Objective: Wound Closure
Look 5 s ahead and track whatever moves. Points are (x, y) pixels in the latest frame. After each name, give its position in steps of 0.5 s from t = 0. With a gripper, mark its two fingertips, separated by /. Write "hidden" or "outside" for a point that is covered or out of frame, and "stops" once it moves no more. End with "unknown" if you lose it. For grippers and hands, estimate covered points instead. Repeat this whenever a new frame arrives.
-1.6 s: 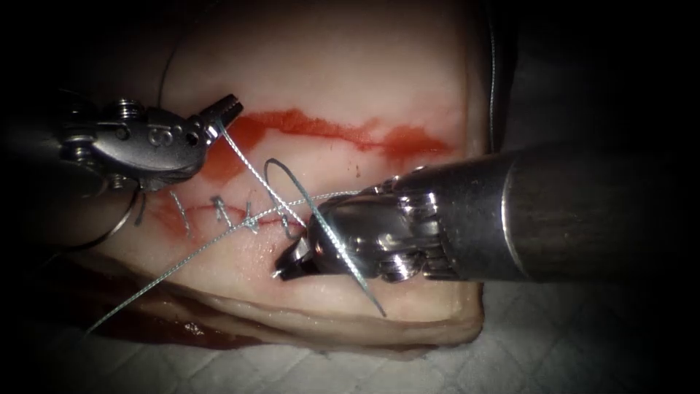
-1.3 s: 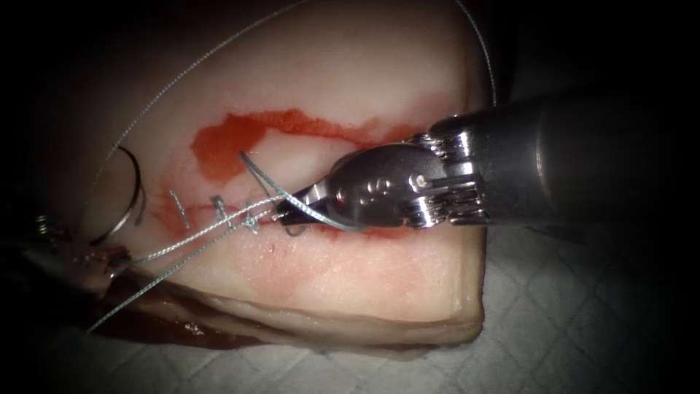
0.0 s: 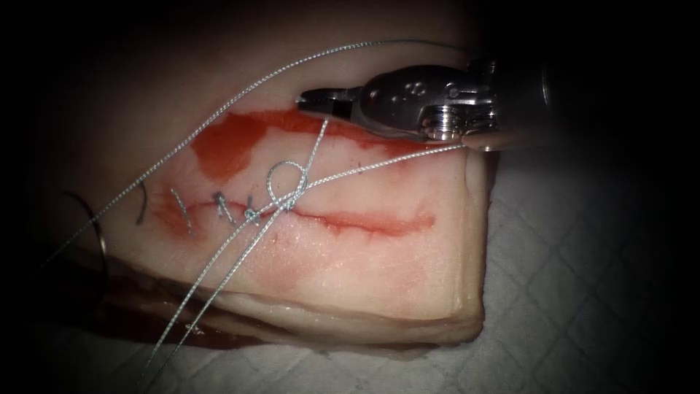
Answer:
teal braided suture thread: (279, 186) (275, 188) (271, 190) (268, 192) (270, 197) (273, 201) (272, 201) (270, 199) (272, 199) (294, 208) (311, 209)
curved suture needle: (95, 234) (92, 236) (88, 237) (90, 249) (115, 298) (140, 348) (149, 366) (148, 363) stops
left gripper: outside outside outside outside outside outside outside outside outside (332, 29)/(341, 44) (297, 120)/(304, 133)
right gripper: (297, 96)/(296, 106) (304, 99)/(302, 108) (310, 101)/(308, 111) (316, 102)/(312, 116) (321, 100)/(311, 131) (325, 97)/(309, 147) (330, 89)/(310, 148) (335, 78)/(311, 140) (337, 69)/(310, 134) (297, 100)/(272, 160) (248, 141)/(229, 207)

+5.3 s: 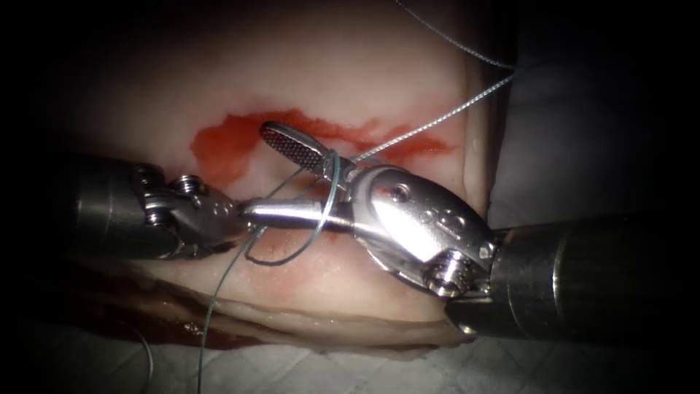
teal braided suture thread: (317, 202) (328, 219) (334, 224) (339, 219) (339, 219) (339, 219) (339, 219) (337, 218) (324, 215) (304, 222) (292, 218)
left gripper: (259, 210)/(262, 221) (252, 270)/(257, 281) (241, 292)/(246, 304) (235, 308)/(241, 321) (256, 350)/(264, 367) (265, 348)/(273, 365) (273, 347)/(281, 363) (239, 324)/(247, 340) (140, 223)/(145, 236) (85, 172)/(88, 180) (70, 155)/(72, 161)
right gripper: (261, 127)/(243, 210) (318, 106)/(261, 161) (393, 164)/(336, 187) (409, 194)/(357, 219) (421, 198)/(373, 223) (416, 196)/(372, 221) (412, 199)/(375, 222) (406, 202)/(366, 227) (394, 209)/(345, 253) (387, 250)/(343, 304) (390, 213)/(355, 258)

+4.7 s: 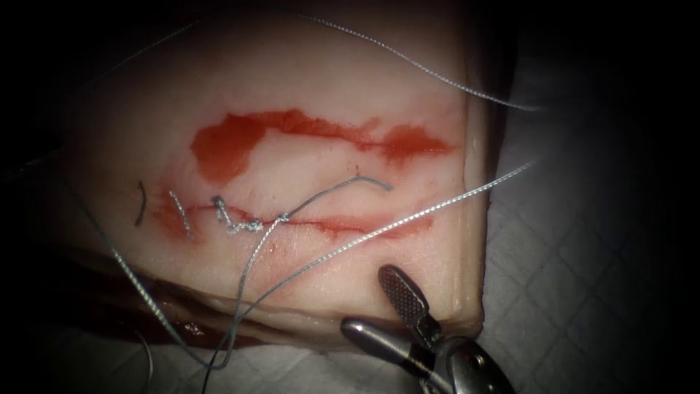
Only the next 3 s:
teal braided suture thread: (295, 224) (289, 215) (284, 205) (282, 198) (314, 193) (389, 153) (390, 153)
curved suture needle: (148, 360) (150, 360) (152, 360) (175, 355) (287, 336) (382, 336) (385, 336)
left gripper: (62, 151)/(66, 158) (74, 158)/(77, 164) (87, 164)/(88, 170) (99, 172)/(100, 178) (108, 181)/(109, 188) stops
right gripper: (384, 266)/(342, 324) (394, 178)/(364, 214) (403, 90)/(386, 105) (411, 20)/(404, 17) outside outside outside

